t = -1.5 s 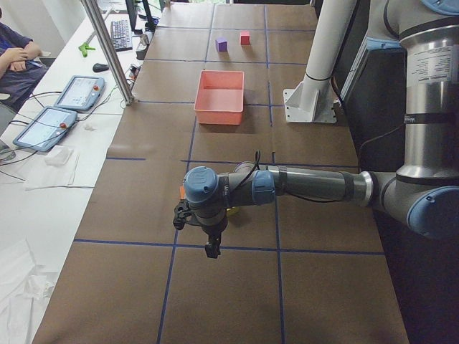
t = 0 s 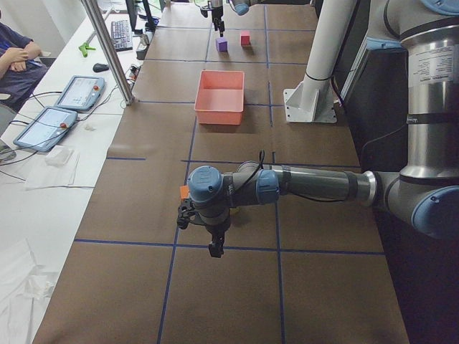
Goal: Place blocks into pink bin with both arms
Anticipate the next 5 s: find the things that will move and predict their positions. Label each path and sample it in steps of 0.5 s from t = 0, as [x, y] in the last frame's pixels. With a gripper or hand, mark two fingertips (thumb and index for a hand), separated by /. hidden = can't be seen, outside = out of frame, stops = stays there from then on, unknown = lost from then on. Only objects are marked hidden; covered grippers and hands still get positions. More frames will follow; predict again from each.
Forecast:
purple block: [222, 44] [220, 45] [219, 45] [218, 47] [219, 54] [223, 67] [230, 86] [231, 90] stops
robot's left gripper: [221, 252]/[226, 226] [221, 252]/[226, 226] [221, 252]/[226, 226] [220, 252]/[226, 226] [220, 252]/[226, 226] [220, 251]/[226, 225] [215, 246]/[222, 221] [191, 230]/[202, 207] [191, 212]/[198, 191] [197, 203]/[197, 183] [188, 203]/[187, 184]
robot's right gripper: [222, 39]/[217, 33] [225, 47]/[220, 41] [222, 50]/[219, 45] [216, 50]/[213, 46] [213, 53]/[213, 48] [225, 74]/[227, 68] [231, 79]/[233, 72] [222, 69]/[224, 60] [212, 49]/[212, 42] [212, 29]/[208, 22] [217, 21]/[213, 15]

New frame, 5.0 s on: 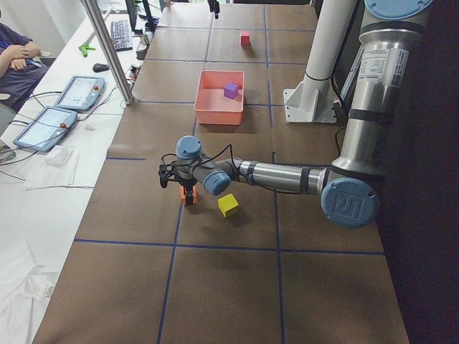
orange block: [188, 195] [188, 195] [188, 196] [186, 188] [185, 149] [187, 115] [200, 110] [214, 106] [221, 104] stops
hand on the left: [26, 48]/[29, 53] [26, 48]/[29, 53] [26, 49]/[29, 54] [28, 50]/[31, 56] [37, 63]/[41, 68] [46, 75]/[49, 78] [45, 77]/[48, 79] [44, 78]/[46, 80] [43, 78]/[46, 81] outside outside
hand on the right: [25, 62]/[21, 69] [25, 62]/[21, 69] [25, 62]/[22, 70] [30, 55]/[28, 63] [45, 54]/[45, 57] [57, 52]/[61, 51] [62, 48]/[66, 47] [66, 44]/[70, 43] [66, 45]/[70, 44] [60, 51]/[64, 51] [54, 56]/[58, 57]
robot's left gripper: [189, 203]/[187, 184] [188, 200]/[187, 182] [193, 205]/[191, 187] [191, 198]/[191, 187] [176, 160]/[178, 149] [193, 116]/[195, 106] [214, 97]/[215, 87] [218, 98]/[219, 85] stops
robot's right gripper: [217, 21]/[213, 15] [219, 21]/[214, 14] [219, 21]/[215, 14] [220, 21]/[215, 14] [221, 21]/[216, 15] [230, 21]/[225, 15] [239, 19]/[234, 14] [242, 23]/[239, 17] [242, 32]/[240, 26] [246, 38]/[243, 31] [247, 42]/[245, 35]

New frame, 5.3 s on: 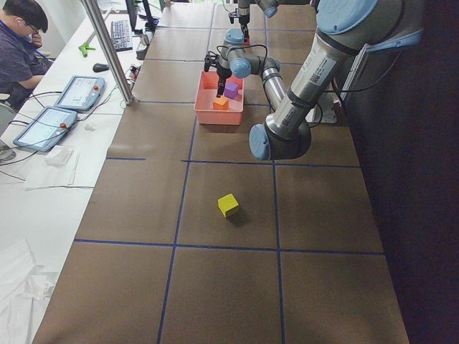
red block: [245, 38] [239, 39] [233, 43] [225, 51] [218, 65] [212, 83] stops
hand on the right: [50, 60]/[54, 62] [55, 54]/[60, 55] [59, 49]/[64, 49] stops
robot's left gripper: [218, 98]/[220, 85] [219, 97]/[220, 85] [216, 105]/[220, 93] [204, 119]/[213, 107] [199, 143]/[211, 131] [208, 169]/[221, 156] [213, 191]/[228, 178] [217, 201]/[234, 190] [219, 207]/[235, 195] [219, 211]/[235, 199] [222, 209]/[233, 200]
robot's right gripper: [246, 44]/[244, 37] [243, 44]/[240, 40] [231, 47]/[230, 43] [222, 55]/[222, 49] [216, 71]/[218, 65] [215, 77]/[218, 68] [216, 76]/[219, 67] stops

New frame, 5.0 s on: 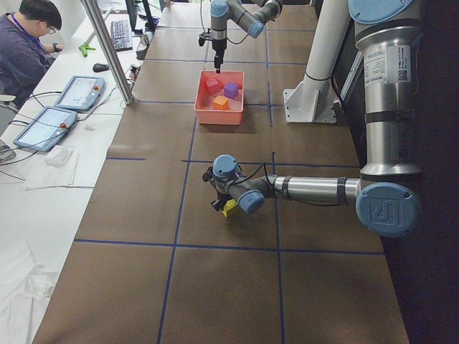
yellow block: [228, 205] [217, 176] [206, 147] [215, 110] [219, 97] [217, 102] [215, 108] [214, 110] hidden [214, 110] [214, 110]
robot's left gripper: [222, 209]/[233, 201] [218, 195]/[227, 187] [200, 151]/[207, 142] [211, 110]/[212, 101] [220, 96]/[219, 89] [215, 98]/[216, 87] [208, 111]/[213, 99] [187, 143]/[198, 129] [180, 199]/[193, 180] [205, 243]/[214, 219] [219, 260]/[225, 235]
robot's right gripper: [219, 74]/[222, 65] [219, 73]/[222, 65] [221, 69]/[223, 60] [218, 55]/[218, 47] [217, 43]/[215, 36] [219, 38]/[216, 30] [223, 24]/[219, 17] [233, 6]/[227, 0] [243, 1]/outside stops

